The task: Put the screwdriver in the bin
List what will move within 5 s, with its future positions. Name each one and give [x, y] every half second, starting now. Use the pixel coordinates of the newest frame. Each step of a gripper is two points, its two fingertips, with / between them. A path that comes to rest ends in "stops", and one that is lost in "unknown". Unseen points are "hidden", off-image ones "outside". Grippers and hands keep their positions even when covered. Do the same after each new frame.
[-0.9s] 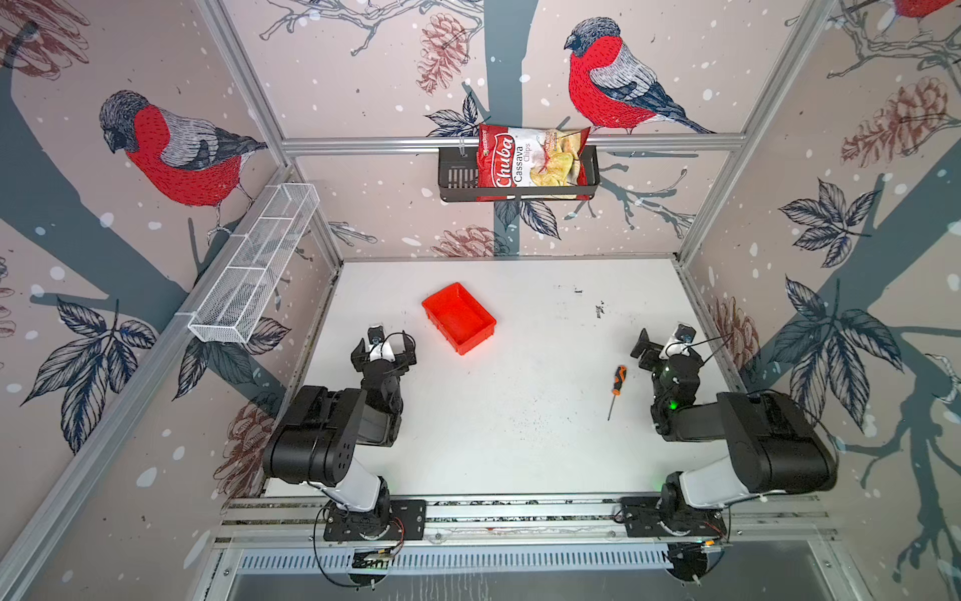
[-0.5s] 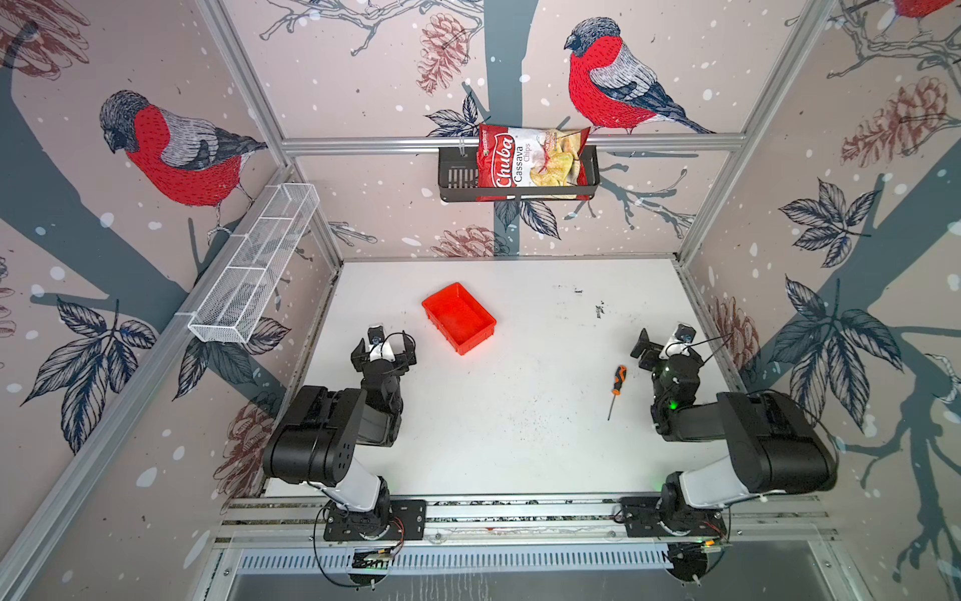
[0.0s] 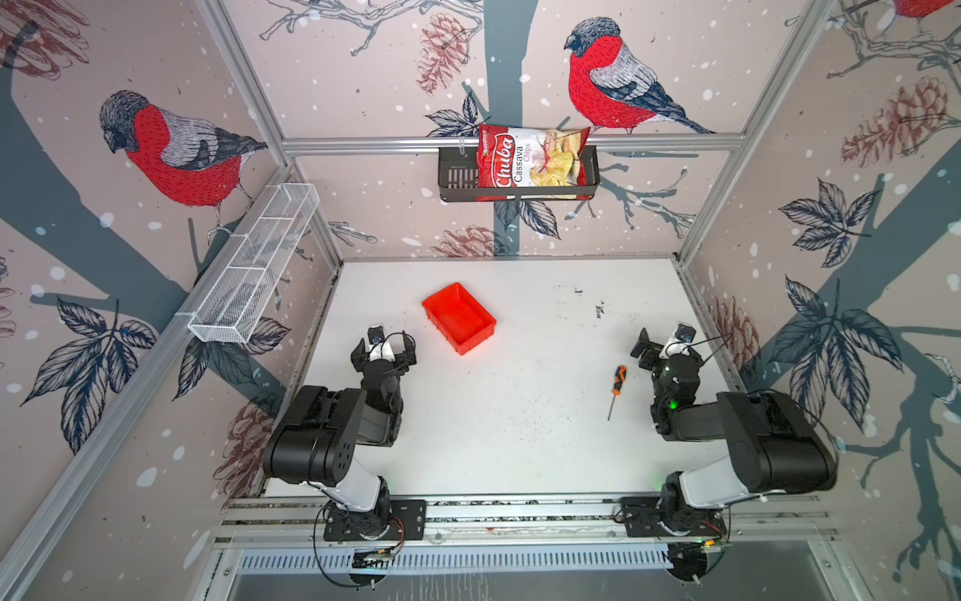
orange and black screwdriver: [616, 389] [616, 389] [616, 389] [616, 389] [616, 389] [616, 389] [614, 389] [614, 377] [606, 338] [561, 319] [536, 324]
left gripper: [362, 338]/[404, 332] [363, 336]/[406, 329] [389, 317]/[432, 325] [437, 325]/[471, 350] [450, 335]/[481, 358] [456, 340]/[486, 362] [456, 340]/[486, 363] [455, 329]/[486, 354] [455, 315]/[488, 328] [490, 325]/[513, 324] [510, 324]/[525, 329]
right gripper: [644, 328]/[682, 334] [648, 316]/[687, 322] [644, 305]/[683, 311] [626, 325]/[657, 336] [610, 358]/[636, 365] [606, 374]/[626, 379] [608, 376]/[622, 379] [608, 365]/[620, 368] [599, 322]/[609, 327] [552, 301]/[562, 309] [527, 307]/[538, 313]

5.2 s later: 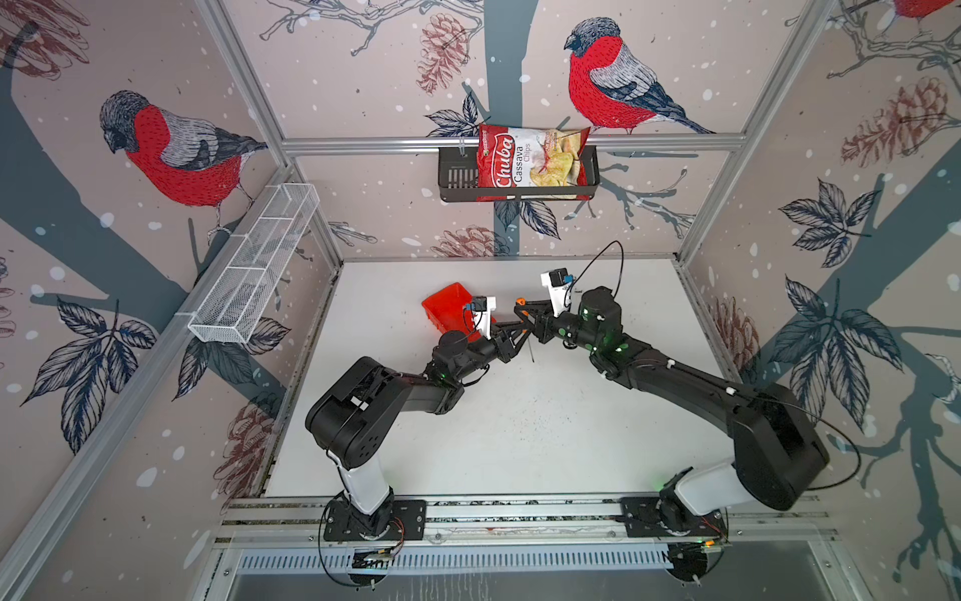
orange and black screwdriver: [526, 326] [521, 328] [488, 312] [467, 296] [456, 304] [457, 311] stops
left gripper: [518, 323]/[530, 331] [520, 320]/[526, 326] [484, 307]/[494, 305] [459, 291]/[470, 287] [449, 303]/[460, 300] [452, 310]/[463, 307] [451, 312]/[466, 308] [445, 318]/[472, 308] [426, 311]/[459, 306] [405, 307]/[444, 306] [371, 326]/[415, 320]
right gripper: [517, 310]/[527, 316] [524, 307]/[529, 328] [507, 330]/[531, 313] [503, 341]/[533, 318] [505, 343]/[537, 321] [506, 346]/[538, 324] [511, 346]/[542, 327] [520, 348]/[553, 329] [577, 334]/[610, 331] [634, 323]/[668, 334] [653, 335]/[690, 342]

